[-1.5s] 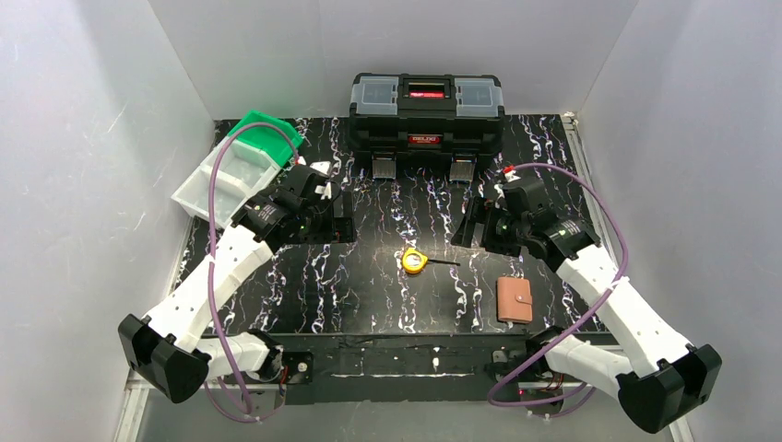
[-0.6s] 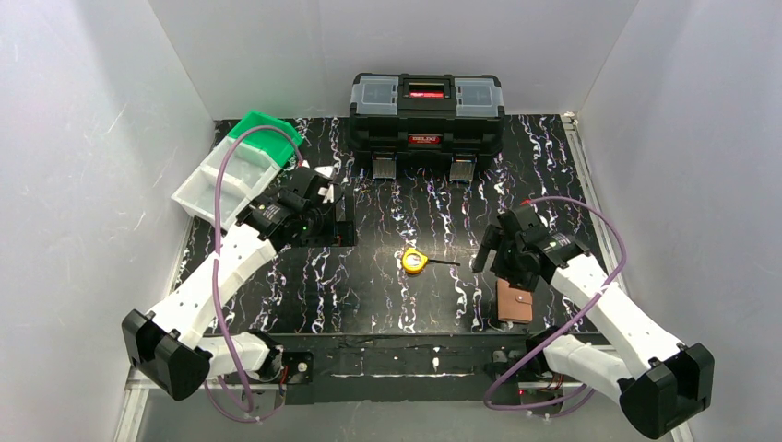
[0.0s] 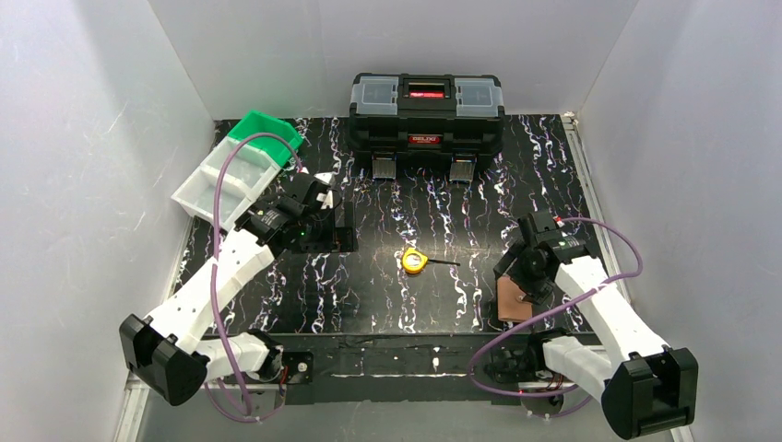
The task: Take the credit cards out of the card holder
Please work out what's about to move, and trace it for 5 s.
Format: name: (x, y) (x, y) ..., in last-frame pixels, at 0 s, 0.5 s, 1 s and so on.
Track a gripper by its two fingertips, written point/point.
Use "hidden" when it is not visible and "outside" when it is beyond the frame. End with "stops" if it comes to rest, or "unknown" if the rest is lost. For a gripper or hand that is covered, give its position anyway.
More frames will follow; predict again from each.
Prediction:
brown leather card holder: (514, 299) (513, 299) (511, 298) (499, 297) (463, 296) (459, 295) (455, 295) (437, 294) (418, 293) (407, 294) (402, 296)
left gripper: (357, 248)/(353, 206) (357, 249)/(354, 207) (358, 250)/(354, 207) (359, 251)/(356, 209) (364, 255)/(360, 213) (370, 261)/(366, 219) (373, 266)/(369, 223) (380, 275)/(377, 231) (387, 284)/(384, 239) (390, 289)/(389, 244) (391, 290)/(391, 247)
right gripper: (496, 272)/(525, 299) (501, 275)/(525, 298) (506, 278)/(525, 297) (497, 279)/(515, 296) (453, 276)/(475, 292) (456, 282)/(476, 288) (453, 289)/(465, 290) (440, 288)/(450, 289) (427, 287)/(435, 288) (422, 283)/(430, 284) (422, 277)/(431, 278)

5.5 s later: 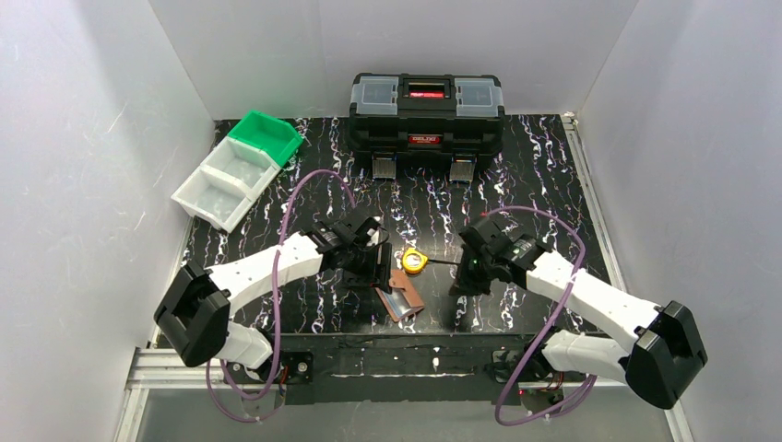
brown leather card holder: (400, 297) (403, 295) (406, 294) (407, 294) (407, 294) (413, 299) (418, 305) (411, 303) (406, 302) stops
left gripper: (390, 291)/(390, 248) (395, 280)/(409, 266) (401, 283)/(419, 281) (404, 287)/(422, 289) (402, 288)/(419, 291) (395, 287)/(411, 290) (381, 292)/(395, 297) (375, 294)/(384, 297) (374, 295)/(381, 298) (387, 291)/(395, 293) (401, 287)/(408, 290)
right gripper: (451, 293)/(459, 294) (458, 297)/(467, 300) (449, 289)/(460, 293) (439, 285)/(450, 288) (435, 288)/(445, 291) (442, 304)/(450, 307) (447, 316)/(453, 320) (440, 314)/(447, 318) (435, 313)/(442, 316) (434, 311)/(441, 315) (432, 305)/(440, 309)

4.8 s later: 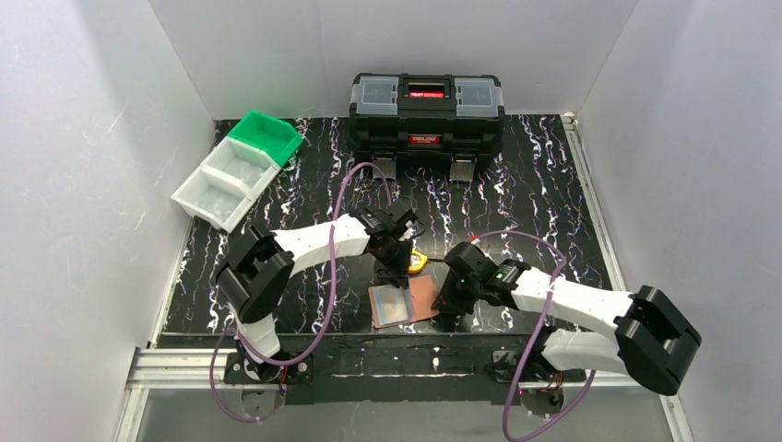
left gripper: (398, 286)/(406, 288) (405, 290)/(412, 292) (406, 291)/(413, 294) (385, 292)/(396, 296) (378, 295)/(388, 298) (379, 298)/(386, 300) (382, 295)/(389, 297) (376, 292)/(383, 294) (370, 291)/(379, 293) (376, 293)/(386, 294) (378, 292)/(389, 294)
right gripper: (433, 308)/(440, 311) (431, 301)/(439, 305) (422, 300)/(431, 303) (417, 307)/(426, 309) (411, 308)/(420, 310) (404, 308)/(412, 310) (402, 307)/(413, 309) (398, 304)/(406, 307) stops

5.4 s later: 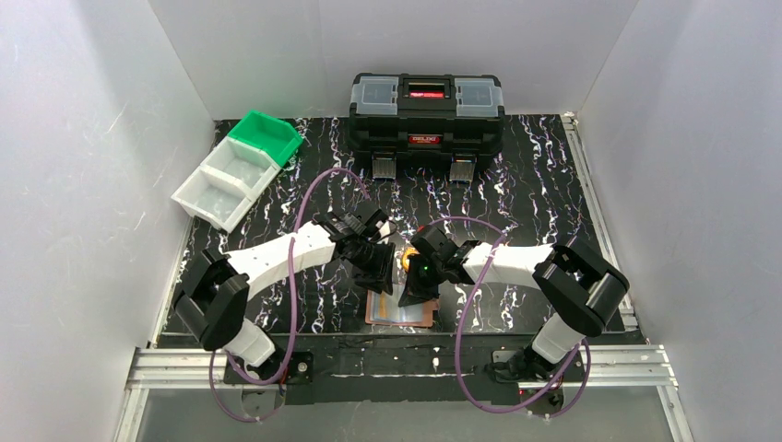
left gripper: (379, 292)/(391, 293) (382, 298)/(391, 301) (384, 302)/(391, 304) (381, 300)/(389, 303) (387, 296)/(395, 298) (405, 293)/(412, 296) (411, 293)/(426, 295) (408, 292)/(426, 294) (380, 289)/(389, 292) (379, 295)/(386, 298) (379, 299)/(385, 302)
right gripper: (398, 305)/(404, 305) (398, 305)/(404, 305) (398, 305)/(405, 305) (401, 294)/(411, 295) (409, 292)/(418, 293) (420, 295)/(428, 297) (431, 293)/(440, 296) (433, 293)/(442, 296) (408, 298)/(418, 299) (402, 300)/(410, 303) (402, 302)/(411, 304)

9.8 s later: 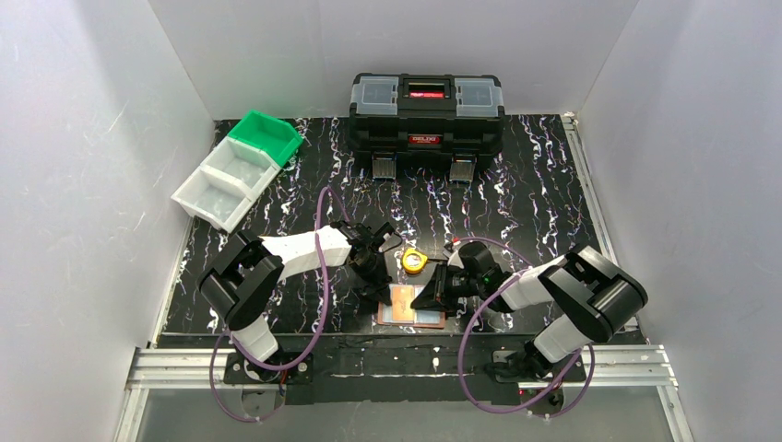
orange credit card: (403, 303) (403, 303) (403, 303) (404, 303) (404, 303) (404, 303) (404, 303) (404, 303) (411, 303) (420, 303) (420, 292)
left gripper: (386, 303)/(391, 305) (386, 303)/(391, 305) (386, 303)/(391, 305) (386, 303)/(391, 305) (387, 303)/(392, 305) (387, 303)/(392, 305) (387, 303)/(392, 305) (387, 303)/(392, 305) (387, 303)/(392, 305) (383, 301)/(389, 304) (369, 272)/(393, 271)
right gripper: (411, 305)/(415, 309) (412, 305)/(417, 309) (412, 305)/(417, 308) (413, 305)/(418, 307) (415, 303)/(420, 305) (414, 302)/(418, 306) (412, 303)/(417, 306) (412, 304)/(416, 306) (418, 303)/(422, 306) (426, 303)/(430, 305) (426, 291)/(430, 293)

